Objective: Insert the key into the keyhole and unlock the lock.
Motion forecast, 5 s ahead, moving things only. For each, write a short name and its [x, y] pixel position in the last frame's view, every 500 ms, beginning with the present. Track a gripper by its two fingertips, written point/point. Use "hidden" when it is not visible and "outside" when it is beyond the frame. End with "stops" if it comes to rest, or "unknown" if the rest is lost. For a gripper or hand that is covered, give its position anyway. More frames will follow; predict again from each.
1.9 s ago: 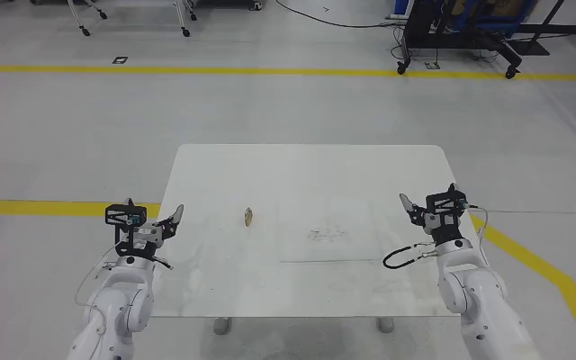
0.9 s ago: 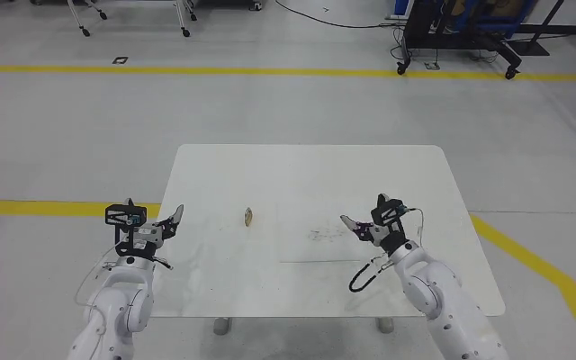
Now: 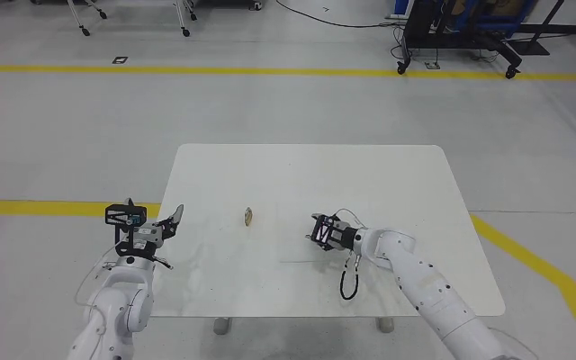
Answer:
small silver key: hidden hidden hidden hidden [325, 204] [325, 204] [320, 211] [303, 211] [297, 214] stops
robot's left gripper: [132, 200]/[190, 207] [132, 200]/[190, 207] [132, 200]/[190, 207] [132, 200]/[190, 207] [157, 202]/[202, 202] [252, 210]/[271, 208] [268, 206]/[259, 201] [289, 217]/[283, 221] [293, 217]/[291, 219] stops
robot's right gripper: [306, 240]/[314, 216] [311, 228]/[311, 228] [313, 215]/[313, 215] [324, 201]/[324, 201] [324, 201]/[324, 201] [324, 201]/[324, 201] [323, 205]/[323, 204] [306, 202]/[306, 202] [296, 209]/[295, 209] stops

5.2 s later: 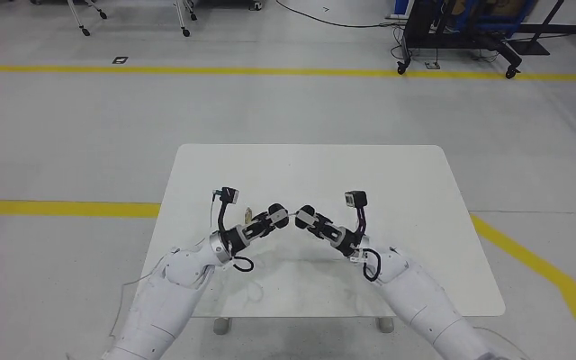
small silver key: [293, 214] [292, 219] [292, 221] [289, 215] [289, 214] [294, 229] [296, 233] [300, 235] [313, 223] [323, 214] [328, 210]
robot's left gripper: [288, 210]/[288, 210] [286, 209]/[286, 209] [291, 216]/[291, 216] [291, 216]/[291, 216] [283, 205]/[283, 205] [292, 227]/[292, 227] [296, 232]/[296, 232] [297, 234]/[297, 234] [297, 231]/[298, 233] [285, 224]/[297, 243] [243, 204]/[276, 228]
robot's right gripper: [296, 212]/[296, 212] [296, 216]/[296, 216] [294, 217]/[293, 217] [298, 216]/[296, 215] [309, 221]/[297, 217] [311, 244]/[316, 220] [301, 245]/[302, 231] [301, 239]/[301, 234] [302, 237]/[302, 237] [331, 210]/[331, 210] [331, 210]/[331, 210]

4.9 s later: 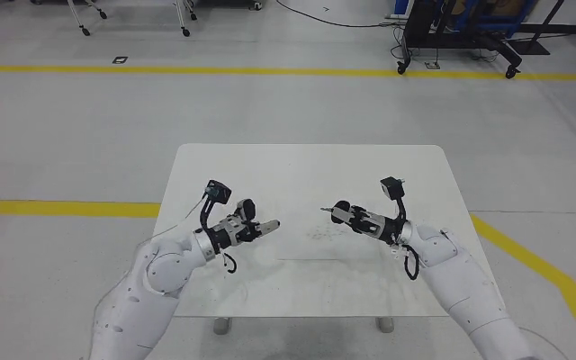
small silver key: [328, 210] [328, 210] [328, 210] [328, 210] [328, 210] [326, 208] [323, 205] [319, 202] [320, 197] [327, 191] [334, 189]
brass padlock: hidden [248, 217] [249, 217] [251, 219] [252, 220] [257, 219] [266, 214] [275, 209] [285, 202] [296, 193] [305, 186]
robot's left gripper: [256, 206]/[281, 227] [228, 207]/[265, 230] [242, 206]/[263, 218] [254, 211]/[255, 211] [252, 216]/[252, 216] [257, 207]/[257, 207] [270, 208]/[271, 209] [285, 195]/[285, 195] [291, 191]/[290, 191] [300, 181]/[300, 181] [313, 182]/[313, 182]
robot's right gripper: [331, 210]/[331, 210] [331, 210]/[331, 210] [331, 210]/[331, 210] [331, 210]/[331, 210] [331, 210]/[331, 210] [331, 210]/[331, 210] [327, 212]/[327, 212] [321, 202]/[321, 202] [324, 193]/[324, 193] [339, 182]/[339, 182] [337, 191]/[337, 191]

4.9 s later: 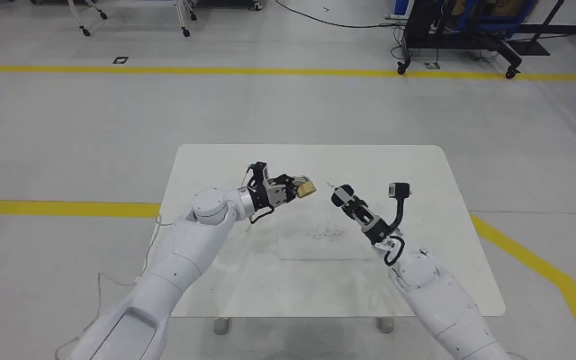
small silver key: [332, 186] [341, 199] [324, 210] [320, 209] [321, 208] [320, 207] [318, 206] [318, 205] [318, 202] stops
brass padlock: [304, 186] [307, 187] [310, 192] [311, 194] [312, 196] [313, 197] [313, 197] [314, 196] [314, 195] [312, 191] [312, 190]
robot's left gripper: [310, 180]/[310, 179] [311, 180]/[311, 179] [314, 185]/[314, 185] [316, 188]/[316, 188] [317, 189]/[317, 189] [318, 191]/[318, 190] [318, 190]/[318, 190] [322, 192]/[322, 191] [318, 187]/[318, 186] stops
robot's right gripper: [335, 188]/[335, 188] [344, 200]/[344, 200] [326, 210]/[326, 211] [322, 209]/[322, 210] [323, 209]/[323, 209] [320, 210]/[320, 210] [317, 210]/[317, 210] [319, 206]/[319, 206] [315, 202]/[317, 212] [322, 202]/[317, 218] [320, 203]/[318, 208]

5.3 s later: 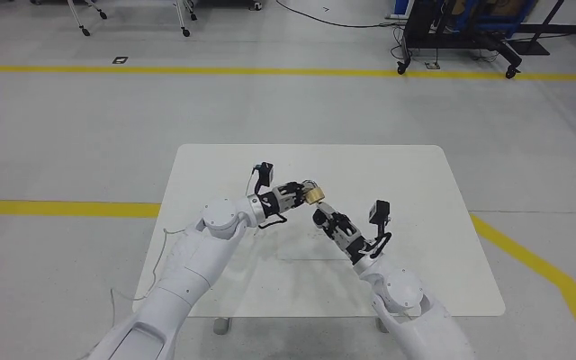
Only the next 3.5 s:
small silver key: [318, 201] [320, 202] [322, 202] [319, 205] [314, 220] [321, 234] [319, 230] [318, 227]
brass padlock: [313, 193] [316, 193] [318, 193] [316, 194] [313, 207] [315, 224] [314, 220] [312, 217]
robot's left gripper: [318, 184]/[318, 184] [321, 186]/[321, 186] [321, 183]/[321, 183] [319, 180]/[319, 180] [322, 197]/[322, 197] [312, 217]/[316, 213] [304, 220]/[328, 195] [286, 164]/[313, 171]
robot's right gripper: [320, 201]/[318, 209] [316, 204]/[316, 204] [323, 201]/[322, 202] [333, 194]/[321, 204] [378, 191]/[369, 207] [386, 192]/[378, 207] [386, 192]/[378, 207] [460, 172]/[446, 168]

